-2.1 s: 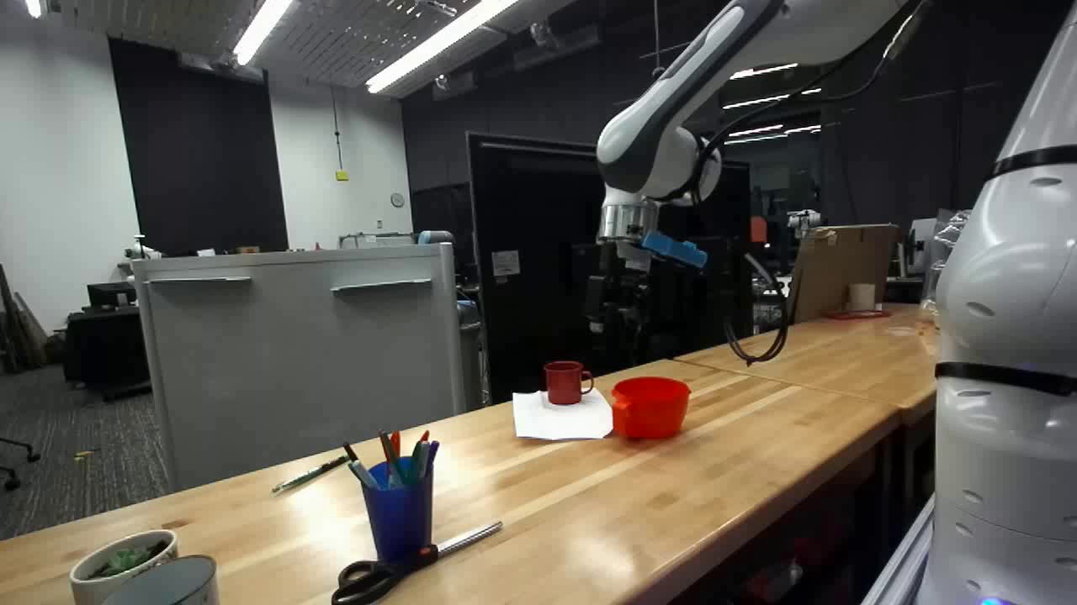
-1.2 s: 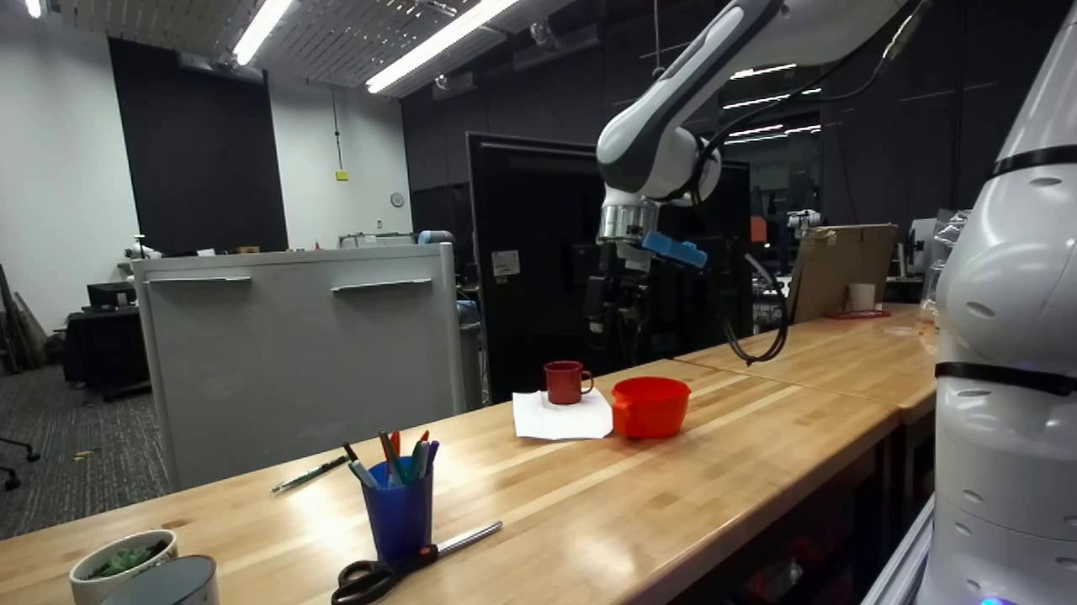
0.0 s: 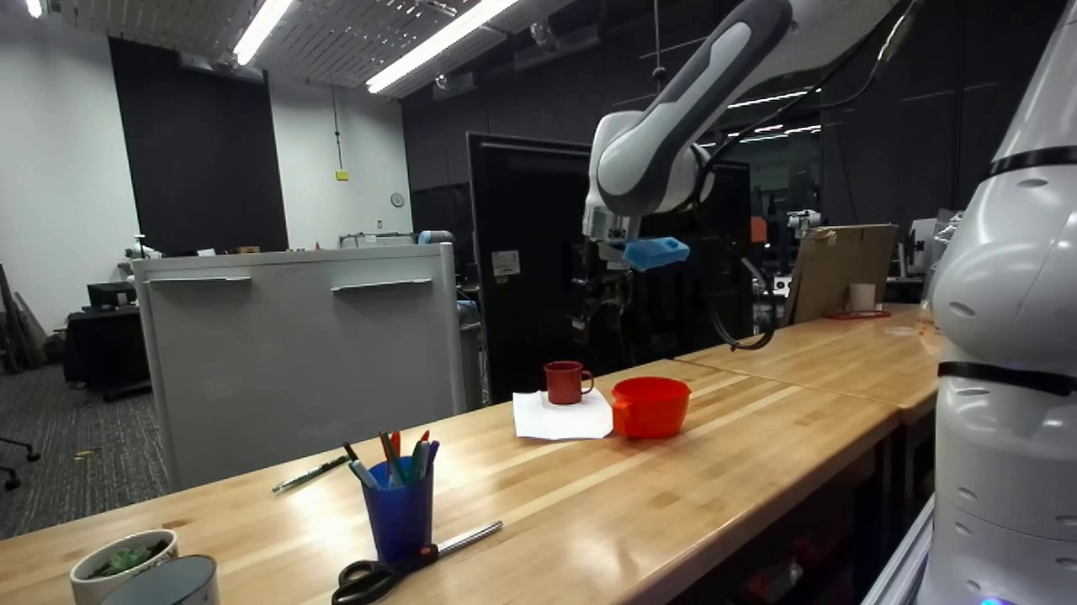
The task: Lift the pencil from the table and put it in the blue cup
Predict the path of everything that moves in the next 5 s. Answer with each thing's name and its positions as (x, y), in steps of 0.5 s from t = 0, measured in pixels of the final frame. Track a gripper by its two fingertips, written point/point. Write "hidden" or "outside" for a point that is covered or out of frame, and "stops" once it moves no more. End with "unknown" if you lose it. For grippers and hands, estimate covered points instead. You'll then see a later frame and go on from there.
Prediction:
gripper: (610, 330)/(581, 343) (634, 342)/(603, 361) (635, 376)/(599, 392) (616, 390)/(583, 409) (584, 388)/(562, 411) (564, 385)/(545, 409) (563, 388)/(547, 414) (528, 416)/(533, 447) (472, 404)/(484, 435) (404, 384)/(417, 414) (362, 376)/(372, 404)

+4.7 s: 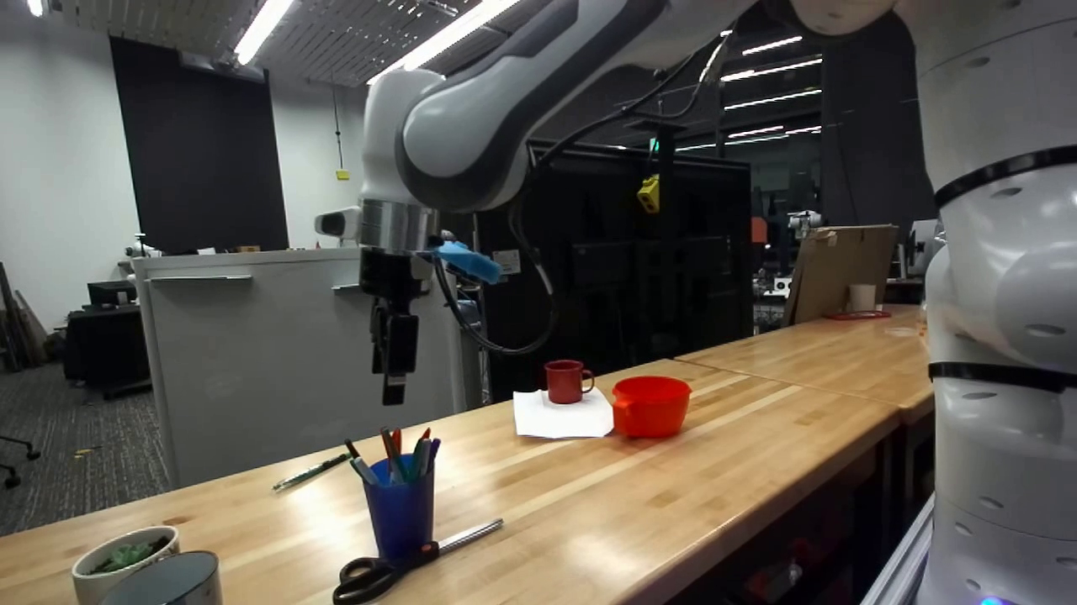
gripper: (379, 376)/(391, 405) (362, 377)/(372, 405) (308, 389)/(320, 417) (269, 399)/(281, 428) (276, 396)/(288, 423) (280, 402)/(297, 428) (291, 422)/(314, 445) (296, 437)/(320, 458) (292, 458)/(316, 479) (291, 478)/(315, 500) (296, 477)/(320, 497)

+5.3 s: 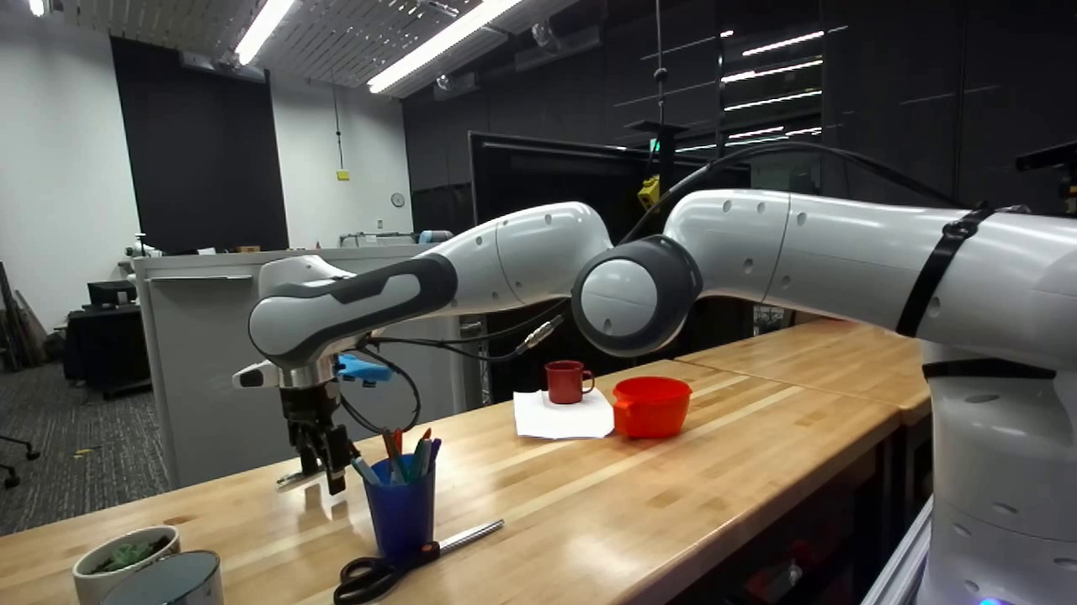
green mechanical pencil: (315, 471) (315, 471) (315, 471) (315, 471) (315, 471) (315, 471) (315, 471) (318, 478) (316, 474) (310, 462) (306, 443)
gripper: (313, 472)/(338, 490) (313, 452)/(339, 469) (310, 469)/(335, 487) (280, 466)/(302, 491) (279, 444)/(294, 474) (300, 446)/(311, 476) (315, 456)/(332, 481) (333, 472)/(360, 486) (338, 472)/(362, 482) (338, 474)/(345, 478) (319, 439)/(322, 442)

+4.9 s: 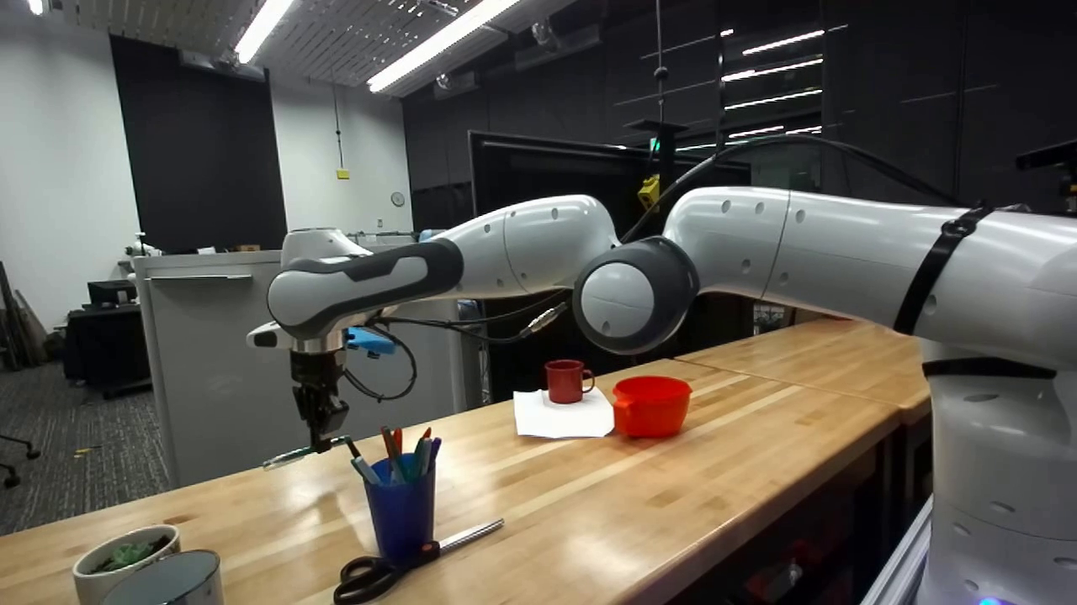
green mechanical pencil: (305, 452) (315, 387) (320, 392) (337, 380) (373, 356) (408, 333) (408, 332) (406, 333) (395, 331) (429, 349) (456, 357)
gripper: (320, 447)/(324, 450) (329, 380)/(332, 382) (331, 388)/(335, 391) (351, 376)/(355, 379) (402, 339)/(406, 340) (421, 330)/(425, 331) (422, 331)/(426, 332) (417, 332)/(422, 332) (402, 328)/(406, 329) (442, 347)/(446, 346) (473, 355)/(476, 353)

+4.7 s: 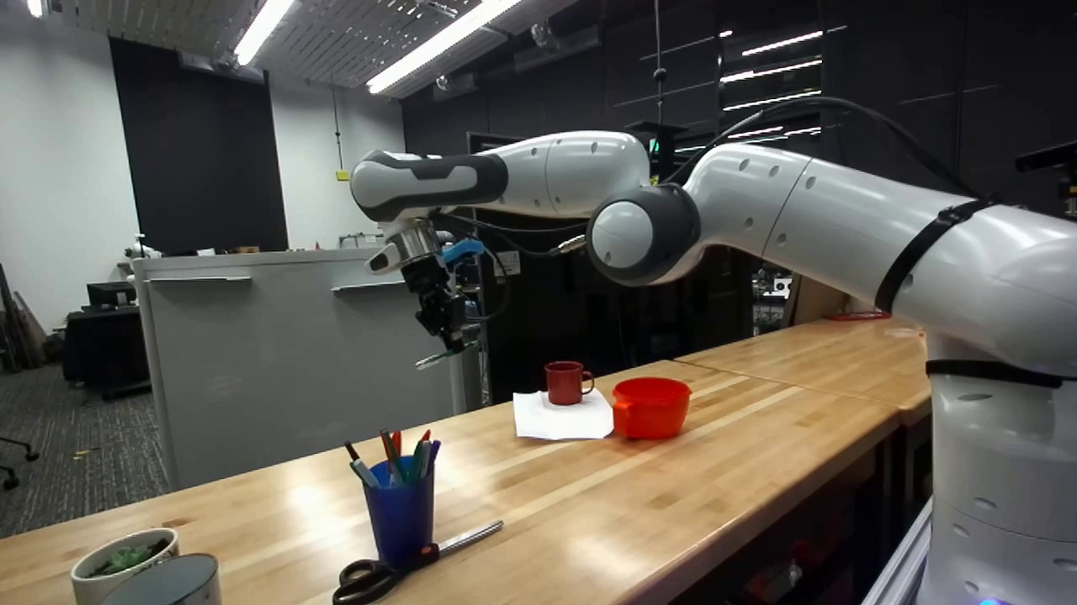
green mechanical pencil: (444, 355) (462, 358) (459, 363) (454, 369) (446, 378) (442, 382) (423, 389) (416, 392) (424, 396) (432, 401) (431, 412)
gripper: (457, 352)/(461, 351) (475, 356)/(479, 353) (478, 358)/(483, 354) (467, 369)/(472, 364) (460, 378)/(465, 372) (458, 379)/(463, 374) (430, 388)/(436, 384) (431, 384)/(436, 380) (432, 386)/(437, 382) (444, 396)/(449, 391) (442, 406)/(447, 401)

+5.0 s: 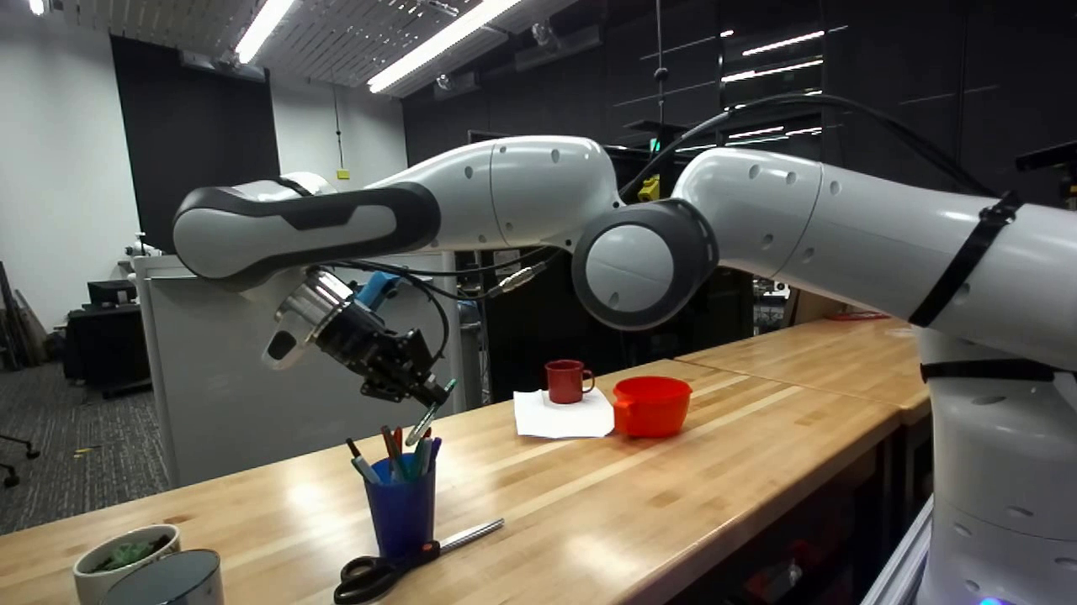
green mechanical pencil: (431, 412) (429, 423) (428, 429) (428, 429) (424, 425) (417, 424) (408, 425) (406, 424) (406, 424) (405, 428) (401, 434)
blue cup with pens: (401, 509) (404, 506) (406, 503) (407, 503) (407, 503) (404, 501) (396, 496) (390, 491) stops
gripper: (442, 406)/(447, 401) (440, 415)/(445, 410) (441, 420)/(446, 416) (441, 421)/(445, 417) (436, 416)/(440, 412) (428, 415)/(432, 412) (416, 418)/(421, 416) (412, 416)/(417, 415) (414, 415)/(418, 415) (413, 415)/(419, 415) (404, 412)/(424, 413)

